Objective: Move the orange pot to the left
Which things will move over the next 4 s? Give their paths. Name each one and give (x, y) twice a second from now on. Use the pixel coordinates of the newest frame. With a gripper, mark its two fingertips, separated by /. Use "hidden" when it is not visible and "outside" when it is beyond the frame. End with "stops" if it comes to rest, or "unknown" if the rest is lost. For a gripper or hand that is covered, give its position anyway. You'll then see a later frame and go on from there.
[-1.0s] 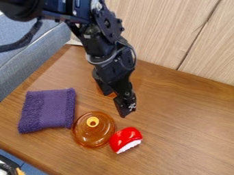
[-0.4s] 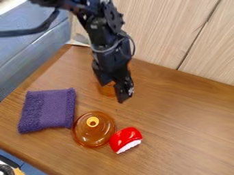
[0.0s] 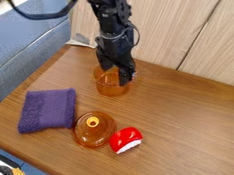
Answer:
transparent orange pot: (112, 78) (112, 78) (111, 78) (104, 75) (86, 67) (58, 58) (49, 66) stops
black robot gripper: (106, 70)/(122, 85) (112, 75)/(126, 89) (115, 84)/(123, 91) (112, 83)/(116, 86) (95, 72)/(99, 75) (68, 62)/(72, 64) (59, 70)/(63, 72) (54, 66)/(65, 71) (50, 57)/(71, 69)

